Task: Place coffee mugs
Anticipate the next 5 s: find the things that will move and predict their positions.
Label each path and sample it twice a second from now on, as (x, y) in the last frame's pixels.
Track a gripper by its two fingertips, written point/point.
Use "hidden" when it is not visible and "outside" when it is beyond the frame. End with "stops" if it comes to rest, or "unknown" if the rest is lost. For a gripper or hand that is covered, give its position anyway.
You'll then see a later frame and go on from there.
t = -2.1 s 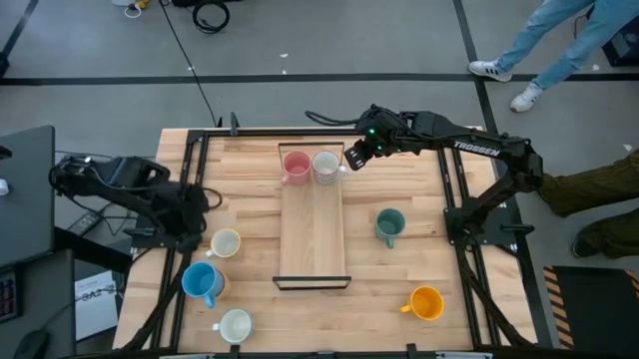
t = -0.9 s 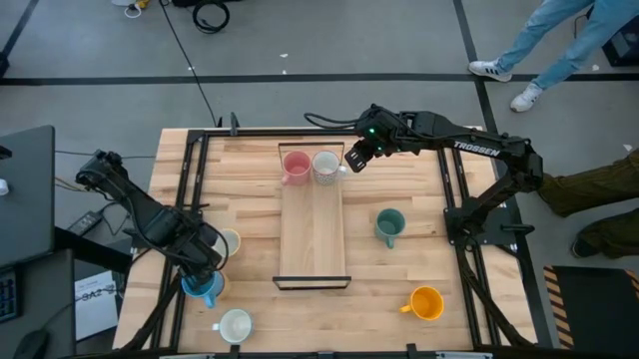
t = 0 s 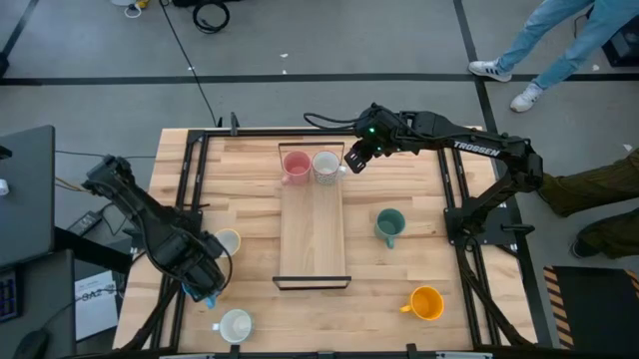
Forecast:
blue mug: (204, 282) (204, 285) (204, 287) (206, 282) (226, 267) (246, 229) (267, 200) (282, 194) (287, 197) stops
robot's left gripper: (191, 268)/(195, 276) (192, 270)/(195, 274) (193, 271)/(195, 273) (200, 265)/(201, 267) (219, 251)/(219, 253) (241, 207)/(240, 209) (273, 185)/(272, 187) (290, 181)/(289, 182) (296, 187)/(295, 188) stops
robot's right gripper: (351, 150)/(357, 144) (351, 150)/(357, 144) (351, 150)/(357, 144) (351, 150)/(357, 144) (351, 150)/(357, 144) (350, 156)/(356, 150) (367, 155)/(372, 148) (384, 158)/(389, 151) stops

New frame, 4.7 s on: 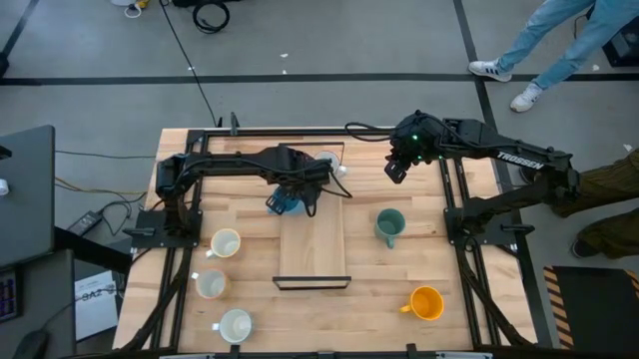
robot's left gripper: (297, 187)/(296, 190) (297, 187)/(296, 190) (300, 186)/(297, 190) (302, 184)/(297, 192) (303, 181)/(296, 191) (307, 178)/(299, 188) (307, 180)/(299, 191) (287, 179)/(283, 193) (255, 209)/(253, 223) (251, 229)/(243, 242) (243, 232)/(231, 240)

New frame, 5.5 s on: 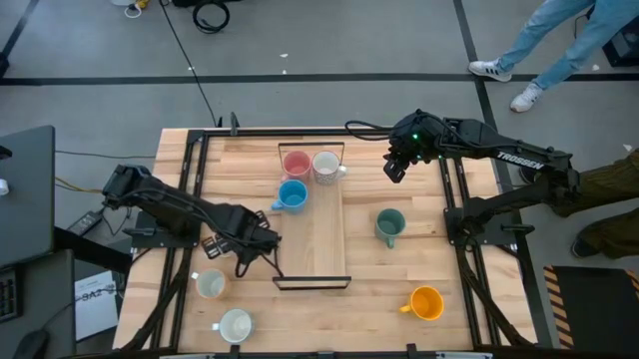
cream mug with yellow rim: (226, 244) (226, 244) (226, 244) (227, 244) (237, 236) (257, 224) (297, 211) (319, 206) (329, 203) (327, 202) (324, 200)
robot's left gripper: (244, 234)/(232, 241) (239, 235)/(232, 239) (236, 237)/(235, 238) (239, 237)/(237, 238) (248, 226)/(246, 228) (266, 203)/(265, 205) (295, 189)/(295, 191) (311, 187)/(311, 189) (322, 185)/(322, 187) stops

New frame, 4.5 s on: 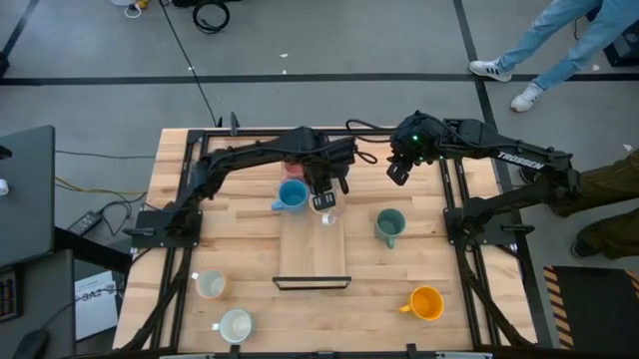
robot's left gripper: (323, 189)/(323, 190) (319, 186)/(320, 188) (318, 184)/(319, 186) (318, 185)/(319, 187) (318, 186)/(318, 188) (317, 186)/(319, 189) (316, 183)/(319, 189) (314, 181)/(317, 188) (317, 177)/(320, 185) (312, 175)/(315, 183) (300, 177)/(301, 187)

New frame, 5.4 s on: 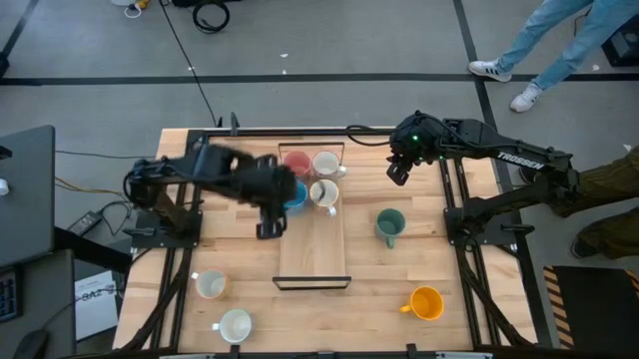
orange patterned white mug: (212, 284) (212, 284) (212, 284) (212, 284) (212, 284) (212, 284) (218, 277) (234, 258) (243, 236) (251, 224) (272, 226)
robot's left gripper: (286, 198)/(287, 209) (241, 230)/(243, 240) (223, 255)/(222, 266) (219, 263)/(216, 273) (223, 268)/(219, 278) (224, 270)/(222, 275) (226, 266)/(226, 269) (227, 246)/(229, 247) (234, 227)/(236, 228) (240, 217)/(241, 218) (265, 211)/(267, 211)
robot's right gripper: (387, 160)/(392, 152) (386, 160)/(391, 153) (386, 160)/(391, 153) (381, 156)/(386, 149) (380, 155)/(385, 148) (380, 155)/(385, 148) (380, 155)/(385, 148) (380, 155)/(385, 148) (379, 154)/(384, 147) stops

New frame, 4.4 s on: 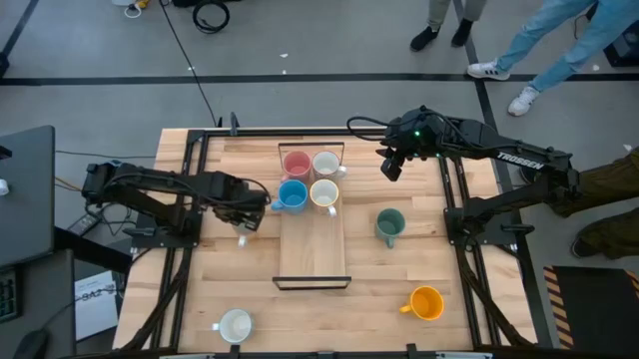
orange patterned white mug: (247, 223) (268, 225) (289, 227) (304, 228) (309, 227) (312, 227) stops
robot's left gripper: (236, 218)/(237, 219) (257, 213)/(259, 213) (285, 218)/(287, 219) (289, 225)/(291, 225) (293, 225)/(296, 225) (300, 227)/(303, 227) (301, 227)/(307, 227) (300, 226)/(307, 227) (283, 214)/(288, 220) (257, 228)/(258, 237) (257, 234)/(258, 242)
robot's right gripper: (376, 152)/(381, 144) (376, 152)/(380, 144) (376, 152)/(380, 144) (373, 156)/(377, 148) (371, 166)/(373, 157) (367, 169)/(370, 160) (364, 173)/(366, 164) (364, 173)/(366, 164) (361, 175)/(364, 167) (335, 193)/(339, 186) (323, 221)/(327, 215)

